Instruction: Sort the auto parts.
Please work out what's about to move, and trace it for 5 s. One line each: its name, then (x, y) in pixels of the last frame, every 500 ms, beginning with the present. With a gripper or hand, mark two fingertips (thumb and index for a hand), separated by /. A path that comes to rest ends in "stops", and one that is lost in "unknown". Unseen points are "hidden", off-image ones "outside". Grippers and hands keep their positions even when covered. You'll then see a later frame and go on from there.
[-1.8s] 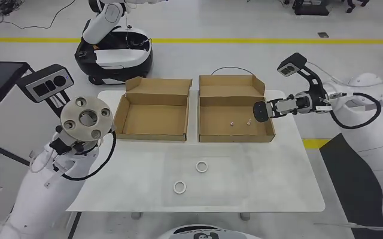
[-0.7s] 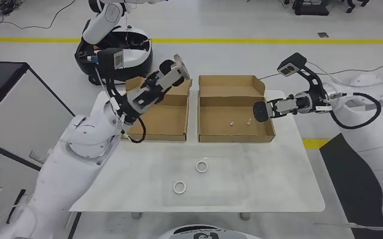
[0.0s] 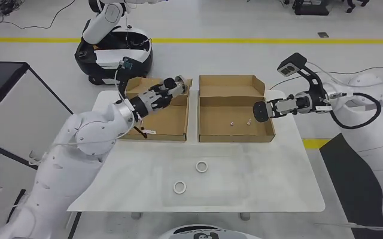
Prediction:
metal flange hub: (179, 86) (175, 91) (166, 97) (165, 109) (165, 115) (166, 120) (168, 124) (168, 125) hidden hidden (168, 125)
robot's left gripper: (178, 86)/(182, 88) (172, 90)/(177, 91) (161, 97)/(166, 99) (162, 109)/(166, 112) (165, 115)/(169, 118) (163, 119)/(167, 121) (165, 122)/(168, 125) (156, 108)/(179, 123) (172, 110)/(198, 133) (181, 125)/(207, 149) (189, 134)/(214, 163)

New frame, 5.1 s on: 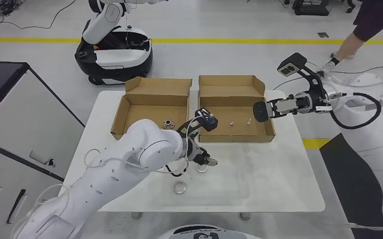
passerby's hand: outside outside (285, 24)/(282, 29) (230, 12)/(228, 17) (173, 22)/(171, 27) (127, 30)/(126, 36) (101, 37)/(101, 43) (94, 40)/(93, 46) (71, 40)/(70, 46) (17, 28)/(17, 34) outside
robot's left gripper: (192, 137)/(217, 166) (194, 144)/(219, 173) (196, 152)/(220, 183) (199, 153)/(212, 175) (197, 152)/(204, 170) (198, 154)/(205, 170) (197, 156)/(204, 173) (200, 162)/(205, 183) (200, 166)/(204, 180) stops

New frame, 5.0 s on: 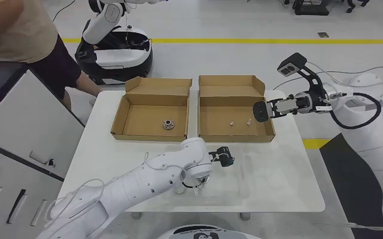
white plastic ring: hidden (206, 175) (209, 164) (204, 157) (199, 151) (179, 146) (155, 142) (145, 140) stops
robot's left gripper: (200, 169)/(203, 179) (204, 171)/(204, 171) (206, 159)/(206, 160) (202, 152)/(202, 153) (200, 145)/(200, 146) (192, 139)/(192, 140) (173, 135)/(172, 135) (158, 136)/(157, 136) stops

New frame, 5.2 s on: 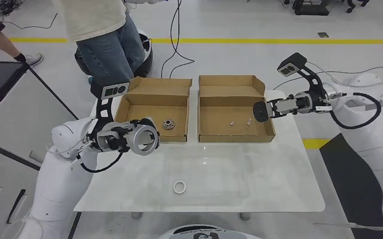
white plastic ring: (144, 140) (144, 140) (142, 139) (134, 133) (131, 134) (128, 133) (124, 132) (120, 131) (125, 128) (144, 124) (197, 115)
robot's left gripper: (158, 136)/(157, 136) (158, 136)/(157, 136) (158, 136)/(157, 136) (141, 127)/(140, 128) (138, 130)/(136, 130) (164, 133)/(163, 134) (128, 132)/(127, 132) (138, 128)/(137, 128) (137, 127)/(136, 127) (160, 113)/(160, 113) (199, 109)/(199, 109)

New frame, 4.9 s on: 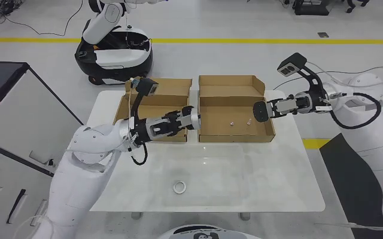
white plastic ring: (196, 119) (202, 102) (193, 101) (168, 102) (161, 107) (158, 108) (157, 112) (156, 117) (154, 122) stops
robot's left gripper: (201, 117)/(201, 117) (200, 101)/(200, 101) (190, 100)/(191, 100) (164, 101)/(164, 101) (156, 107)/(157, 107) (153, 108)/(153, 108) (152, 119)/(152, 120) (151, 124)/(152, 124) (149, 125)/(149, 125) (136, 123)/(158, 124) (133, 112)/(165, 117)

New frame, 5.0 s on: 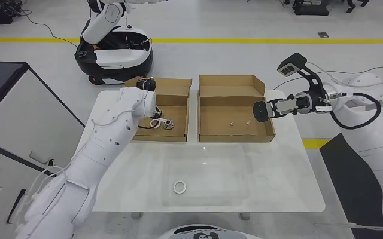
robot's left gripper: (133, 112)/(165, 117) (135, 113)/(167, 125) (141, 114)/(169, 135) (162, 112)/(177, 147) (170, 120)/(182, 156) (178, 132)/(178, 172) (181, 143)/(178, 184) (187, 152)/(184, 190) (186, 160)/(184, 189) (184, 164)/(183, 191) (182, 164)/(182, 190)

